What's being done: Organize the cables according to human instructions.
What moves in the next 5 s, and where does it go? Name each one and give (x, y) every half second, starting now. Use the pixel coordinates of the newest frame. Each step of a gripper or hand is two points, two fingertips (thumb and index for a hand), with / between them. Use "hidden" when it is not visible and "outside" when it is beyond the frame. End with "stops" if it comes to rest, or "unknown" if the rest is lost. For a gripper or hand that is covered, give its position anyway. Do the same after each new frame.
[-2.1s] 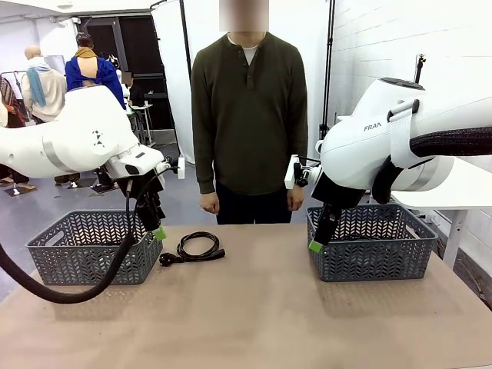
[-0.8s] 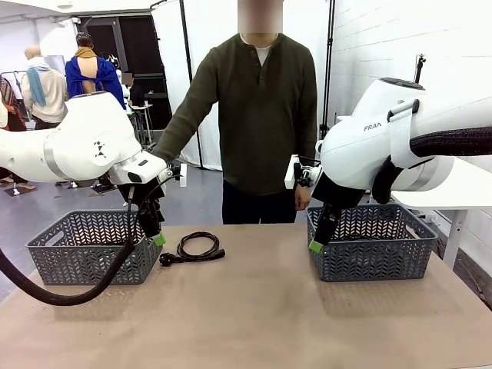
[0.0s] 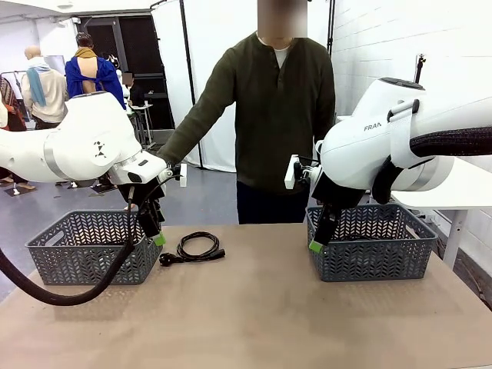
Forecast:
hand on the right: (317, 204)/(321, 207) (311, 205)/(315, 208) (289, 209)/(294, 211) stops
robot's left gripper: (162, 243)/(162, 222) (162, 243)/(162, 222) (167, 240)/(171, 218) (176, 245)/(185, 225) (173, 247)/(182, 229) (172, 247)/(181, 229) (172, 246)/(181, 229) (174, 247)/(182, 229) (184, 252)/(192, 235) (189, 256)/(194, 239) (192, 262)/(197, 244)

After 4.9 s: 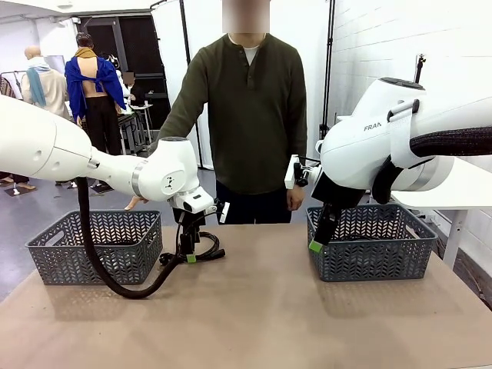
coiled black power cable: (193, 249) (193, 249) (193, 249) (193, 249) (192, 250) (192, 251) (191, 252) (193, 245) (191, 218) (178, 191) (143, 183)
hand on the left: (145, 202)/(125, 209) (145, 201)/(125, 209) (145, 201)/(125, 209) (145, 201)/(125, 209) (145, 201)/(125, 209) (145, 201)/(125, 209) (145, 201)/(125, 209) (155, 205)/(137, 210) (197, 207)/(190, 212) (215, 210)/(210, 212) (216, 212)/(212, 214)
robot's left gripper: (192, 261)/(197, 243) (192, 264)/(197, 246) (191, 266)/(196, 249) (190, 268)/(195, 251) (190, 270)/(195, 253) (192, 269)/(194, 259) (193, 265)/(194, 262) (194, 255)/(195, 253) (193, 227)/(194, 224) (179, 196)/(181, 193) (140, 187)/(142, 184)

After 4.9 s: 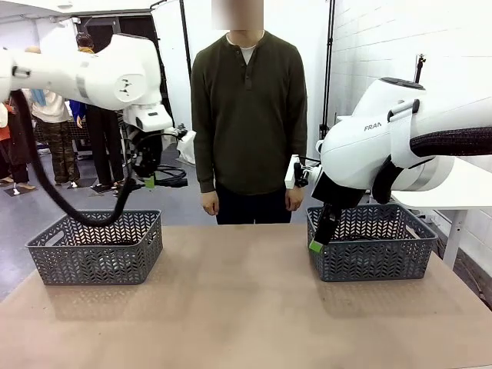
coiled black power cable: (151, 180) (110, 194) (106, 202) (103, 210) (101, 214) (100, 219) (100, 224) (101, 236) (101, 250) stops
robot's left gripper: (148, 186)/(150, 184) (111, 200)/(113, 197) (101, 215)/(103, 212) (102, 215)/(104, 212) (101, 217)/(104, 214) (97, 226)/(100, 222) (98, 231)/(101, 228) (98, 232)/(102, 226) (93, 231)/(105, 215) stops

